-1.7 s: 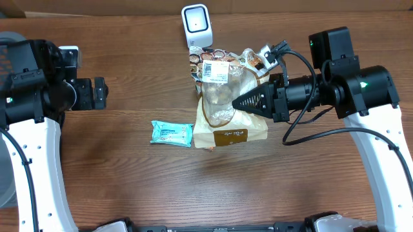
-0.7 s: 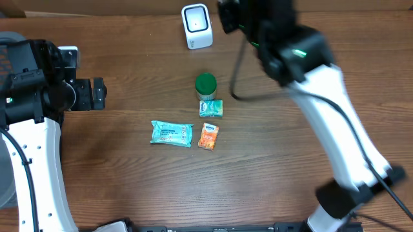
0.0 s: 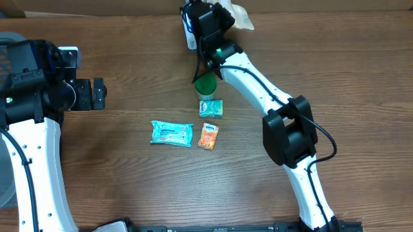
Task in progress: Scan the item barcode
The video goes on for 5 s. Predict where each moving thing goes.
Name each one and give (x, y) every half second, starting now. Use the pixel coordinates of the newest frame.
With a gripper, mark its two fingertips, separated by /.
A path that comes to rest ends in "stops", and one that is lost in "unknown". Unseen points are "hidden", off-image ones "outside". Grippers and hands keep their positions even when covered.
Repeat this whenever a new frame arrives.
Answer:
beige plastic food pouch: (223, 13) (220, 16) (218, 20) (251, 15) (288, 48) (323, 92) (313, 93) (304, 95) (295, 97) stops
robot's right gripper: (220, 10)/(220, 10) (218, 17)/(218, 16) (220, 23)/(220, 23) (248, 3)/(248, 3) (328, 62)/(328, 62) (329, 88)/(331, 90) (321, 94)/(337, 105) (252, 98)/(264, 97) (203, 123)/(209, 120) (189, 138)/(196, 140) (209, 146)/(217, 147)

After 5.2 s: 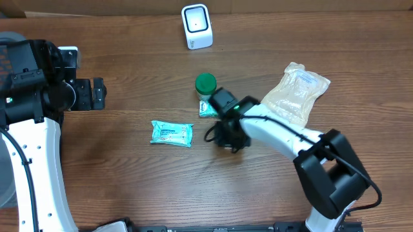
orange tissue pack: hidden (241, 131) (241, 131) (241, 131) (241, 131) hidden (252, 110) (249, 110) (249, 111) (243, 113) (236, 115)
robot's right gripper: (225, 144)/(233, 144) (234, 133)/(238, 129) (233, 106)/(255, 109) (225, 119)/(239, 120) (217, 128)/(227, 127) (226, 143)/(237, 142) (248, 123)/(258, 124) (241, 114)/(248, 117) (242, 103)/(248, 112) (247, 111)/(251, 118) (237, 124)/(237, 125)

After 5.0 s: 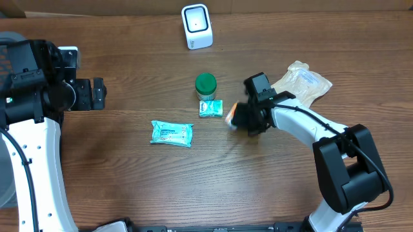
orange tissue pack: (236, 115) (220, 106) (205, 96) (204, 98) (214, 100) (219, 46) (207, 32) (196, 17) (201, 14) hidden (263, 64)
robot's right gripper: (237, 124)/(237, 125) (220, 137)/(220, 137) (207, 111)/(207, 111) (204, 105)/(204, 105) (220, 108)/(220, 108) (230, 12)/(230, 12) outside (205, 22)/(205, 22) (210, 20)/(210, 20) (212, 23)/(212, 23) (270, 77)/(270, 77)

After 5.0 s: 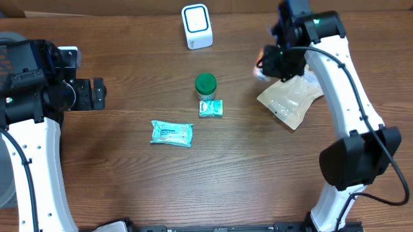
orange tissue pack: (263, 64) (283, 86) (295, 99) (295, 99) (295, 99) (295, 99) (295, 99) (295, 99) hidden hidden (295, 99)
small teal tissue pack: (211, 108) (211, 108) (211, 108) (211, 108) (211, 108) (211, 111) (211, 126) (210, 127) (204, 119) (202, 105) (223, 84)
robot's right gripper: (270, 77)/(270, 77) (290, 102)/(298, 106) (281, 96)/(299, 104) (223, 89)/(241, 82) (217, 100)/(224, 97) (219, 109)/(221, 108) (222, 133)/(232, 134) (217, 129)/(225, 127) (215, 137)/(215, 137) (211, 111)/(211, 111) (230, 94)/(230, 94)

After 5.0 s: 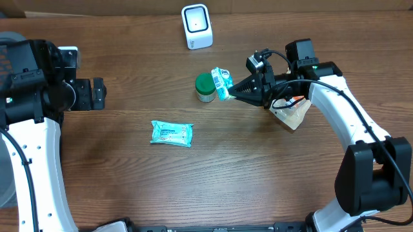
small teal tissue pack: (223, 84) (222, 86) (223, 83) (200, 18) (197, 9) (197, 15) (192, 15) hidden (287, 66) (301, 89) (301, 89)
robot's right gripper: (230, 94)/(230, 94) (230, 94)/(230, 94) (230, 111)/(230, 111) (211, 11)/(212, 11) (200, 12)/(201, 12) (206, 20)/(206, 20) (200, 20)/(201, 20) (214, 17)/(216, 15) (295, 74)/(295, 74) (298, 94)/(306, 100) (294, 83)/(308, 90)

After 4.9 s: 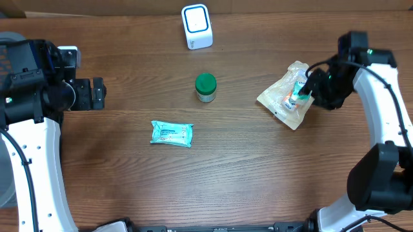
green-lidded jar: (206, 87) (206, 87) (206, 87) (210, 95) (214, 104) (217, 112) stops
robot's right gripper: (299, 93)/(312, 101) (209, 65)/(239, 63) (192, 80)/(218, 76) (198, 87)/(217, 84) (206, 103)/(223, 98) (212, 124)/(234, 110) (214, 89)/(246, 93) (210, 98)/(237, 107) (208, 106)/(232, 114) (209, 114)/(228, 114) (210, 124)/(219, 107)

